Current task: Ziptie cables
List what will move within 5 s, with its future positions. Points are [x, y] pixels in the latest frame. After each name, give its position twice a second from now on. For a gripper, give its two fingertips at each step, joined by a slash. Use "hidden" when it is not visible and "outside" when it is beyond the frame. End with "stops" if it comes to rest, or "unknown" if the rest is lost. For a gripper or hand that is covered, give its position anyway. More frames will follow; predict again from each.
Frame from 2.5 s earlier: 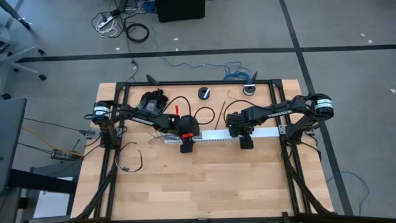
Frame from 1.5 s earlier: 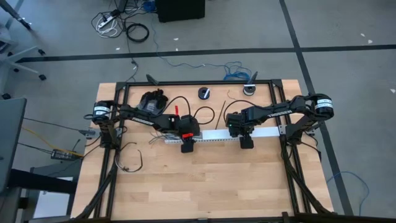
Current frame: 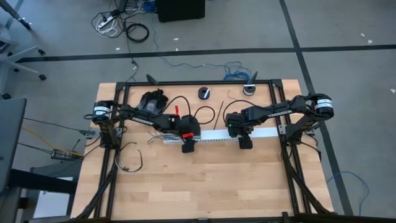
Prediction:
robot's right gripper: [241, 140]/[240, 132] [240, 139]/[239, 131] [242, 142]/[241, 130] [250, 144]/[249, 131] [256, 143]/[255, 131] [256, 141]/[255, 128] [255, 138]/[254, 125] [241, 133]/[240, 123] [239, 123]/[239, 123] [232, 136]/[232, 136] [231, 135]/[231, 135]

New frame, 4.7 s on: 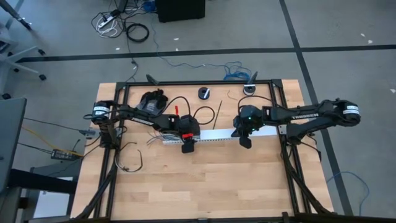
robot's right gripper: [231, 136]/[231, 136] [231, 135]/[231, 135] [229, 136]/[229, 136] [228, 136]/[228, 136] [225, 139]/[225, 139] stops

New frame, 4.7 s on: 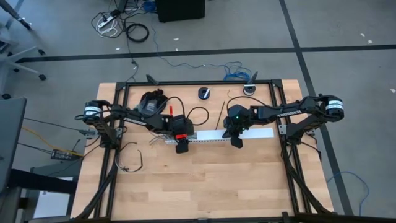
robot's left gripper: [190, 133]/[190, 141] [191, 133]/[192, 141] [196, 134]/[196, 144] [196, 134]/[196, 144] [196, 134]/[197, 143] [198, 135]/[198, 143] [197, 135]/[197, 144] [199, 134]/[199, 145] stops

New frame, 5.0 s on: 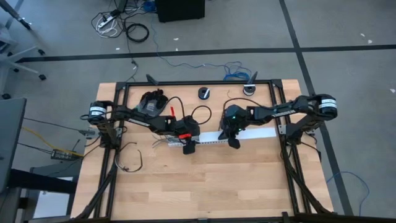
robot's left gripper: [199, 133]/[200, 142] [198, 133]/[199, 142] [198, 132]/[199, 141] [198, 133]/[199, 142] [195, 133]/[196, 144] [192, 133]/[192, 144] [192, 135]/[193, 142] [194, 134]/[195, 142] [196, 134]/[197, 142] [191, 134]/[191, 145] [188, 135]/[188, 146]

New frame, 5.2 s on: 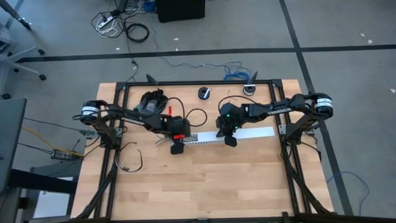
robot's left gripper: [184, 134]/[184, 145] [179, 133]/[180, 145] [186, 136]/[186, 147] [190, 136]/[191, 146] [193, 136]/[193, 146] [193, 135]/[193, 144] [193, 135]/[194, 143] [194, 135]/[194, 143] [191, 135]/[191, 146] [183, 133]/[184, 144] [183, 134]/[184, 145]
robot's right gripper: [219, 138]/[219, 138] [219, 138]/[219, 138] [218, 138]/[218, 138] [218, 138]/[218, 138] [218, 138]/[218, 138] [217, 138]/[217, 138] [216, 139]/[216, 139] [211, 140]/[211, 140] stops

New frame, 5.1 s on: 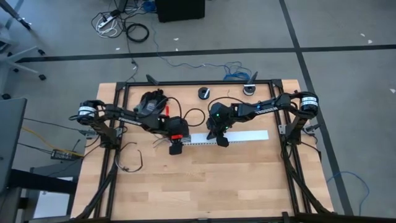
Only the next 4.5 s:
robot's left gripper: [183, 134]/[184, 144] [184, 135]/[184, 143] [185, 134]/[185, 143] [186, 134]/[186, 144] [188, 133]/[189, 144] [189, 135]/[189, 145] stops

